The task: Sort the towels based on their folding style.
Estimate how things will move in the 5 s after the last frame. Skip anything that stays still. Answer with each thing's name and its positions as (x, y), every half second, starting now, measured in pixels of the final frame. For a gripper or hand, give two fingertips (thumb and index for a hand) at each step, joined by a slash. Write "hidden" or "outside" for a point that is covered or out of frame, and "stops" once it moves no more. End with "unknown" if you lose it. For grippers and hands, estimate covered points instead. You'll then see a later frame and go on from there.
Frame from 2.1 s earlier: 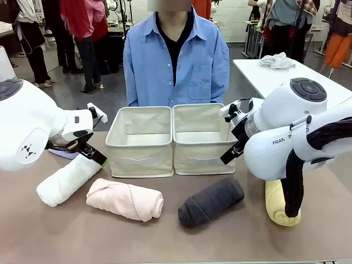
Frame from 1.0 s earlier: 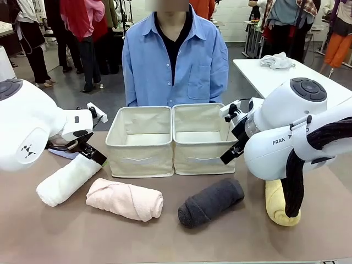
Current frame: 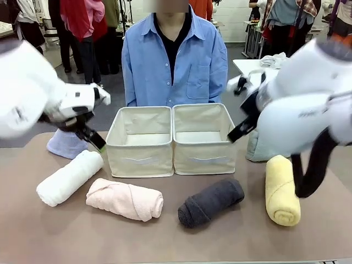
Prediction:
hand on the right: outside outside outside outside outside outside outside outside (193, 79)/(194, 84) (198, 119)/(208, 129) (202, 165)/(214, 186)
robot's left gripper: (105, 153)/(87, 141) (90, 101)/(70, 87) (85, 89)/(64, 75) (84, 91)/(67, 76) (45, 53)/(50, 47) (9, 52)/(22, 52) outside/(6, 60) outside stops
robot's right gripper: (248, 131)/(229, 144) (282, 87)/(258, 101) (287, 81)/(263, 97) (287, 84)/(265, 100) (297, 66)/(297, 74) (315, 71)/(326, 73) (325, 72)/(333, 74) (327, 68)/(335, 70) stops

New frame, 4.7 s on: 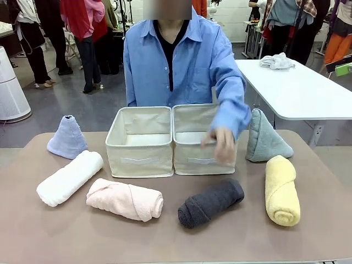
dark gray rolled towel: (211, 202) (212, 203) (204, 163) (199, 124) (199, 123) (199, 130) stops
lavender-blue triangular folded towel: (68, 140) (68, 140) (68, 140) (68, 140) (68, 140) (68, 140) (68, 140) (68, 140) (67, 139) (50, 130) (34, 122)
hand on the left: outside outside outside (166, 104)/(164, 108) (171, 102)/(171, 107) (174, 95)/(177, 100) (160, 83)/(159, 88) (154, 80)/(152, 84) (148, 82)/(144, 87) (117, 121)/(103, 127) (87, 167)/(61, 171)
hand on the right: (202, 145)/(218, 160) (202, 178)/(211, 203) (199, 155)/(199, 175) (197, 118)/(192, 130) (195, 118)/(190, 129) (188, 114)/(186, 120) outside outside outside outside outside
robot's left gripper: outside (2, 77)/(7, 70) (35, 103)/(43, 88) (42, 113)/(51, 98) (42, 114)/(52, 99) (49, 120)/(63, 106) (59, 125)/(74, 112) (70, 128)/(74, 125) (72, 128)/(73, 127) (61, 113)/(64, 111) outside

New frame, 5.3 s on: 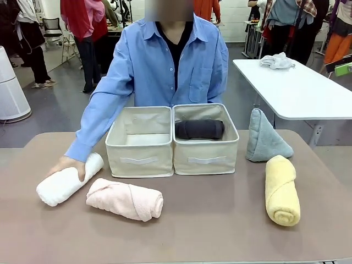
white rolled towel: (70, 179) (72, 123) (194, 86) (201, 124) (201, 131) (201, 137) stops
lavender-blue triangular folded towel: hidden hidden hidden (5, 125) (23, 123) (40, 120) (59, 113) (79, 107) (68, 112) (42, 127) (16, 142)
hand on the left: (82, 180)/(51, 179) (90, 124)/(69, 114) (189, 77)/(196, 84) (203, 119)/(210, 129) (205, 127)/(211, 136) (206, 135)/(212, 143) (215, 126)/(220, 141) (210, 118)/(216, 132) (155, 116)/(147, 118) (144, 142)/(136, 153) (133, 169)/(125, 188)
robot's left gripper: outside outside outside outside (32, 98)/(34, 96) (36, 101)/(38, 98) (56, 94)/(59, 91) (77, 87)/(80, 83) (69, 93)/(72, 90) outside outside

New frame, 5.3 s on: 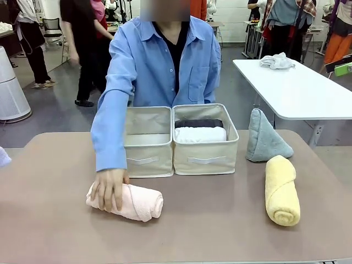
pink rolled towel: (125, 200) (143, 146) (161, 92) (210, 116) (203, 145) (203, 147) stops
lavender-blue triangular folded towel: (1, 151) (2, 140) (3, 128) (64, 101) (86, 102) (105, 95) (117, 91) (151, 109) (143, 117) (143, 127) (147, 140)
hand on the left: (127, 185)/(119, 209) (140, 136)/(139, 152) (153, 87)/(158, 95) (207, 113)/(212, 121) (202, 137)/(205, 146) (189, 101)/(188, 107) (178, 84)/(174, 89) outside (167, 90)/(164, 95) (175, 91)/(173, 96) (181, 92)/(181, 97)
robot's left gripper: outside outside outside (64, 81)/(66, 78) (87, 81)/(89, 78) (88, 80)/(91, 77) (121, 71)/(123, 68) (158, 90)/(159, 88) (152, 98)/(154, 96) (152, 111)/(153, 109) (156, 130)/(156, 128)

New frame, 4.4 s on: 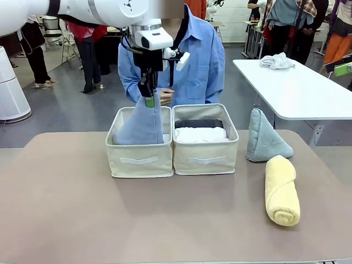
yellow rolled towel: (282, 191) (282, 191) (282, 191) (282, 191) (282, 190) (281, 136) (227, 85) (203, 102) (200, 112) (200, 118) (200, 118)
lavender-blue triangular folded towel: (142, 124) (146, 138) (149, 143) stops
hand on the left: (174, 91)/(172, 96) (180, 92)/(179, 97) (182, 94)/(182, 98) (188, 94)/(186, 99) (192, 96)/(189, 100) (190, 95)/(187, 100) (184, 93)/(182, 98) (180, 92)/(178, 97) (180, 91)/(178, 96) (179, 92)/(177, 97) (174, 93)/(172, 97)
hand on the right: outside (205, 99)/(205, 103) (247, 81)/(252, 87) (272, 146)/(297, 162) (271, 175)/(300, 191) (275, 122)/(297, 145) (231, 80)/(230, 92) (205, 96)/(200, 107) (185, 108)/(189, 117) (178, 121)/(188, 127) outside
robot's left gripper: (151, 107)/(153, 104) (154, 128)/(156, 126) (158, 135)/(159, 130) (157, 133)/(160, 126) (155, 129)/(159, 119) (111, 86)/(119, 75) (50, 100)/(58, 90) (38, 107)/(46, 98) (40, 106)/(48, 97) (31, 87)/(39, 79) outside/(9, 71)

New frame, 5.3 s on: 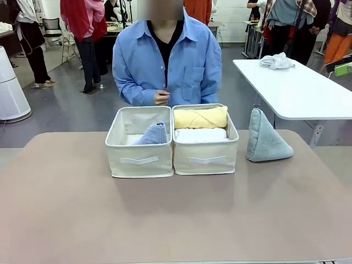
hand on the left: (170, 94)/(168, 98) (166, 94)/(164, 98) (164, 101)/(163, 104) outside outside outside outside outside outside outside outside
robot's right gripper: (327, 69)/(335, 72) (327, 69)/(335, 72) (325, 72)/(332, 75) (287, 86)/(290, 98) (273, 91)/(279, 106) (275, 89)/(280, 104) (258, 96)/(262, 108) (257, 103)/(263, 113) (255, 107)/(261, 117) (251, 116)/(258, 126) (253, 119)/(258, 126)

